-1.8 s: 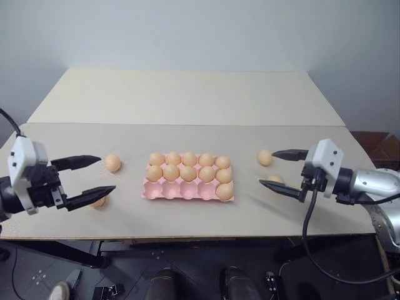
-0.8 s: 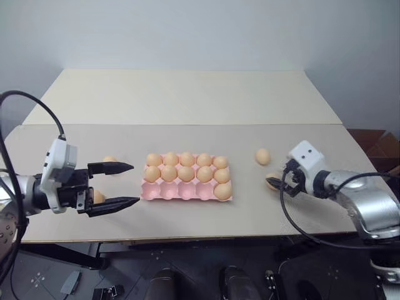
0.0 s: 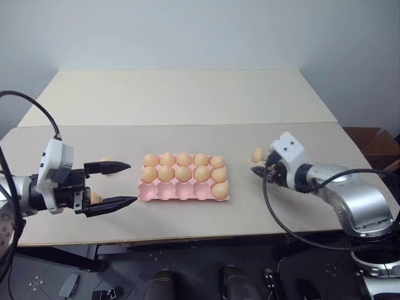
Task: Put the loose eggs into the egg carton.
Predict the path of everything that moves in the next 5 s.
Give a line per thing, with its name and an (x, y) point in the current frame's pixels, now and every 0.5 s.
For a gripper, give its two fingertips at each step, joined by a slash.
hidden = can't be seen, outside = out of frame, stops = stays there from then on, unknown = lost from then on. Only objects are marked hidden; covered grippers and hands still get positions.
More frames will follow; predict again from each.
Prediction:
light brown egg: (263, 162) (221, 180) (204, 188) stops
light brown egg: (259, 156) (259, 156) (261, 156) (261, 156) (261, 156) (262, 154) (241, 142) (213, 166) (186, 190) stops
left gripper: (138, 197)/(131, 166) (131, 194)/(124, 164) (122, 194)/(113, 166) (116, 198)/(104, 170) (117, 195)/(105, 167) (120, 194)/(108, 165) (121, 195)/(109, 165) (120, 195)/(108, 165) (119, 195)/(108, 165) (108, 198)/(95, 172) (86, 211)/(63, 196)
right gripper: (251, 169)/(269, 157) (207, 184)/(224, 173) (219, 179)/(236, 161) (260, 182)/(275, 158) (260, 169)/(275, 153) (251, 159)/(259, 144) (230, 147)/(248, 137) (212, 158)/(229, 142) (194, 170)/(211, 146) (247, 184)/(261, 162) (256, 187)/(268, 164)

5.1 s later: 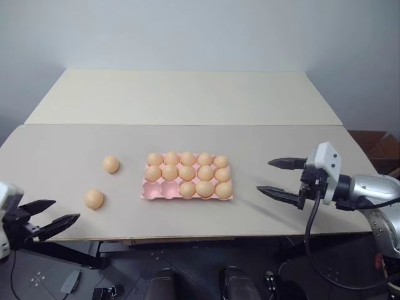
light brown egg: (94, 199) (96, 197) (97, 196) (147, 174) (169, 186) (167, 186) (168, 186) stops
light brown egg: (111, 164) (112, 164) (111, 164) hidden (111, 164) (109, 165) (111, 165) (111, 164) (112, 165) (112, 164) (132, 170)
left gripper: (81, 214)/(56, 201) (105, 200)/(81, 193) (110, 195)/(89, 189) (160, 178)/(146, 166) (184, 190)/(173, 174) (137, 178)/(119, 157) (109, 195)/(89, 173) (107, 180)/(84, 167) (121, 163)/(99, 158) (123, 162)/(105, 159) (145, 174)/(132, 162)
right gripper: (256, 187)/(267, 163) (254, 185)/(264, 159) (254, 184)/(265, 158) (251, 180)/(265, 155) (247, 177)/(262, 152) (246, 179)/(261, 154) (252, 186)/(263, 160) (253, 186)/(264, 159) (252, 183)/(263, 156) stops

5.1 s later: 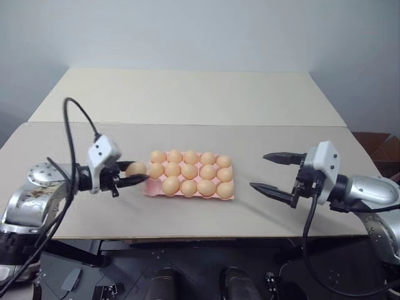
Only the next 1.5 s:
light brown egg: (136, 171) (151, 186) stops
left gripper: (150, 176)/(137, 163) (163, 191)/(157, 172) (127, 184)/(115, 159) (101, 204)/(88, 178)
right gripper: (249, 183)/(262, 157) (251, 185)/(264, 159) (252, 186)/(266, 159) (259, 189)/(269, 161)

